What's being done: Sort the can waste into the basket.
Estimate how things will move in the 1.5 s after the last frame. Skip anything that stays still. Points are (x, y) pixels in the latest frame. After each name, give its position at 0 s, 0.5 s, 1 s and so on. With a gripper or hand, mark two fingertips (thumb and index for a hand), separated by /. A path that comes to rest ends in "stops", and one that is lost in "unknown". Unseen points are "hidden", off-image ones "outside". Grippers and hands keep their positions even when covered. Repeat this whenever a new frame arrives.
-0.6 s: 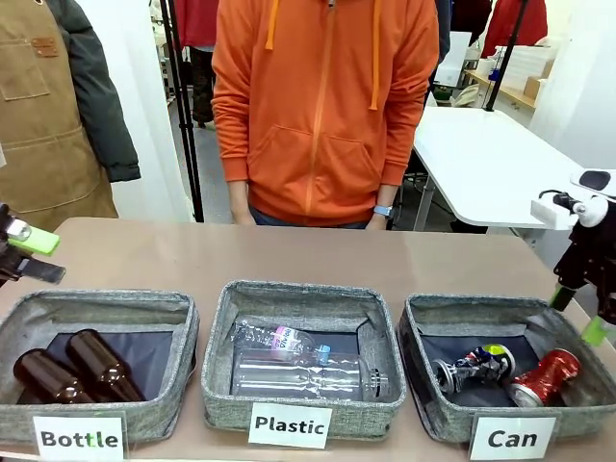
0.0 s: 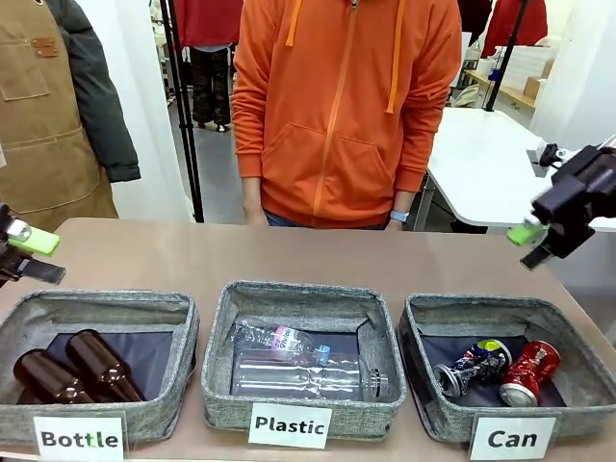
hand on the left: (268, 238)/(260, 252) (249, 236)/(242, 252) (241, 237)/(234, 252) (241, 237)/(234, 252)
hand on the right: (382, 246)/(386, 261) (367, 247)/(370, 261) (361, 245)/(365, 260) (359, 244)/(363, 258)
robot's right gripper: (527, 260)/(512, 233) (512, 246)/(493, 205) (514, 251)/(495, 213) (515, 251)/(496, 213)

